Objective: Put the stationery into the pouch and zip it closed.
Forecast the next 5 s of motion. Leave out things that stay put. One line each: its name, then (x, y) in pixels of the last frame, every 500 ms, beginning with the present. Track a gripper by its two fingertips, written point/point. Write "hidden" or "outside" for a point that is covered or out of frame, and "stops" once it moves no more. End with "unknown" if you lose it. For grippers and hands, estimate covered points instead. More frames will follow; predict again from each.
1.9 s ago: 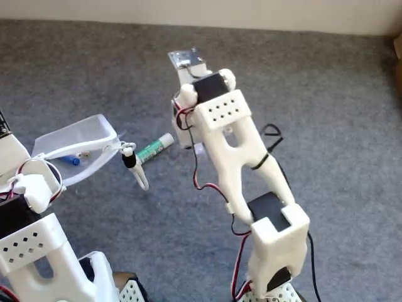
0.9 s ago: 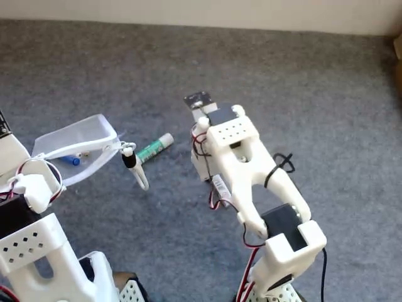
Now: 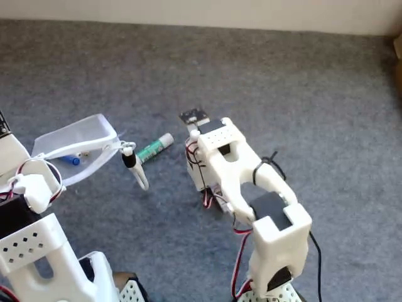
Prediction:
translucent zipper pouch: (75, 148) (75, 148) (75, 148) (75, 148) (75, 147) (88, 146) (100, 147) stops
lilac eraser: (218, 199) (218, 200) (216, 192) (205, 188) (187, 189) (176, 186) (170, 183) (158, 183) (140, 177) (109, 155) (102, 155)
blue-capped pen: (60, 157) (60, 157) (60, 157) (60, 157) (61, 155) (74, 150) (86, 149) stops
left gripper: (38, 162)/(43, 167) (38, 162)/(43, 167) (38, 162)/(43, 167) (38, 162)/(43, 167) (38, 161)/(43, 166) (47, 154)/(52, 159) (55, 150)/(60, 155) stops
right gripper: (209, 195)/(228, 187) (210, 196)/(223, 191) (208, 187)/(220, 183) (197, 184)/(208, 179) (179, 188)/(190, 180) (166, 185)/(178, 175) (158, 180)/(170, 169) (145, 181)/(157, 168) (127, 178)/(137, 162) (94, 155)/(105, 140) (88, 155)/(98, 140)

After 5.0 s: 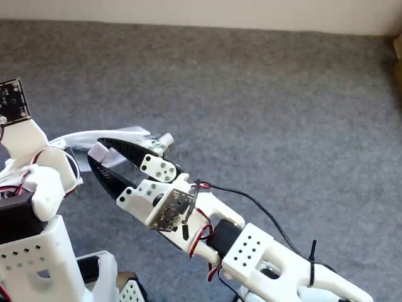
translucent zipper pouch: (100, 148) (100, 151) (100, 153) (90, 151) (72, 152) (58, 154) stops
lilac eraser: (102, 155) (99, 154) (84, 155) (74, 159) (57, 165) (45, 170) stops
blue-capped pen: (87, 150) (96, 152) (101, 153) (91, 155) (73, 160) (61, 163) stops
left gripper: (55, 150)/(60, 155) (57, 150)/(62, 155) (58, 150)/(63, 155) (48, 154)/(52, 159) (30, 161)/(35, 166) (18, 167)/(23, 172) stops
right gripper: (88, 155)/(98, 140) (93, 154)/(109, 128) (95, 154)/(116, 122) (129, 142)/(154, 116) (160, 129)/(188, 112) (164, 135)/(191, 130) (152, 145)/(177, 149) (145, 144)/(170, 156) (144, 142)/(168, 158) (149, 139)/(164, 147) (151, 138)/(163, 143)

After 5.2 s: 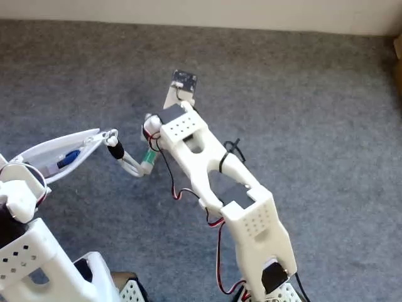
translucent zipper pouch: (57, 154) (60, 155) (75, 150) (113, 152) (137, 151) (143, 148) stops
lilac eraser: (45, 171) (46, 171) (59, 164) (94, 153) (121, 148) (129, 150) stops
green and white glue stick: (155, 151) (155, 143) (154, 135) (184, 107) (211, 94) (222, 131) (210, 155) (177, 130) (157, 128) (154, 132) (148, 132)
blue-capped pen: (60, 164) (62, 164) (73, 157) (110, 152) (136, 150) (144, 152) stops
left gripper: (18, 168)/(23, 173) (21, 168)/(26, 173) (36, 161)/(41, 166) (72, 151)/(75, 157) (95, 143)/(98, 149) (102, 140)/(104, 146) stops
right gripper: (151, 138)/(164, 143) (153, 129)/(166, 134) (151, 120)/(165, 125) (183, 83)/(200, 88) (206, 66)/(229, 67) (213, 105)/(240, 101) (200, 134)/(227, 126) (170, 116)/(196, 107) (151, 120)/(176, 109) (148, 124)/(172, 115) (144, 125)/(167, 114)

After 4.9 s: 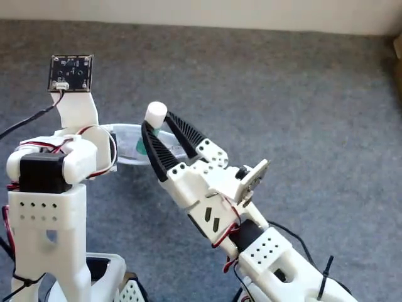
green and white glue stick: (150, 129) (140, 143) (136, 154) (146, 152) stops
right gripper: (144, 122)/(167, 113) (143, 135)/(166, 119) (144, 147)/(166, 125) (154, 159)/(177, 135) (193, 150)/(219, 137) (189, 162)/(211, 147) (184, 167)/(205, 152) (186, 166)/(202, 153) (187, 164)/(202, 152) stops

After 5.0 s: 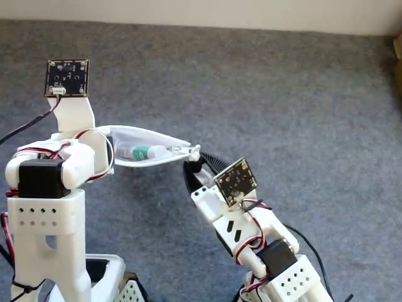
translucent zipper pouch: (141, 147) (155, 151) (170, 156) (184, 160) (206, 158) (229, 156) (235, 160) (235, 162) (237, 162) (240, 159) (242, 157)
green and white glue stick: (146, 153) (159, 160) (171, 167) (184, 174) hidden hidden (243, 196) (248, 199) (250, 197) (250, 194) (250, 190)
blue-capped pen: hidden hidden hidden hidden hidden (249, 162) (251, 169) (254, 172) (255, 171) stops
left gripper: (100, 140)/(102, 147) (121, 135)/(124, 140) (142, 130)/(147, 134) (163, 125)/(169, 128) (188, 141)/(198, 158) (213, 158)/(226, 187) (198, 144)/(223, 180) (192, 143)/(223, 166) (182, 148)/(214, 168) (180, 157)/(209, 180) (181, 163)/(206, 191)
right gripper: (185, 162)/(200, 153) (191, 186)/(204, 176) (196, 210)/(208, 199) (202, 234)/(212, 221) (203, 233)/(214, 221) (203, 233)/(215, 220) (219, 224)/(234, 212) (221, 226)/(237, 215) (223, 220)/(240, 210) (228, 210)/(246, 201) (232, 202)/(251, 195)

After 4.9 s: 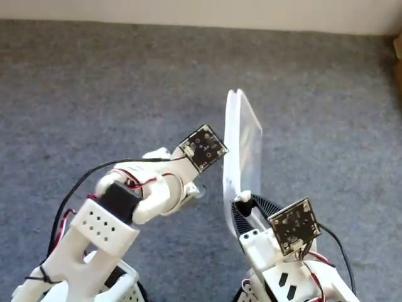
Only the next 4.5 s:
translucent zipper pouch: (242, 157) (243, 158) (244, 158) (249, 160) (249, 156) (237, 148) (228, 148) (223, 149) (217, 152) (214, 154)
green and white glue stick: (249, 191) (254, 189) (258, 187) (270, 180) (272, 161) (251, 145) (235, 146) (227, 146) (221, 147) (219, 148)
blue-capped pen: (255, 169) (258, 167) (260, 166) (266, 162) (272, 159) hidden hidden hidden hidden hidden
left gripper: (178, 162)/(205, 190) (201, 170)/(216, 199) (223, 178)/(227, 208) (236, 183)/(235, 203) (218, 173)/(221, 180) (197, 163)/(202, 169) (191, 165)/(200, 174) (182, 165)/(199, 178) (177, 166)/(201, 186) (173, 168)/(196, 190)
right gripper: (232, 202)/(251, 194) (233, 204)/(251, 196) (234, 206)/(251, 198) (235, 208)/(252, 199) (243, 195)/(259, 187) (253, 173)/(270, 167) (252, 163)/(269, 157) (245, 158)/(263, 152) (241, 158)/(258, 152) (240, 158)/(257, 152)

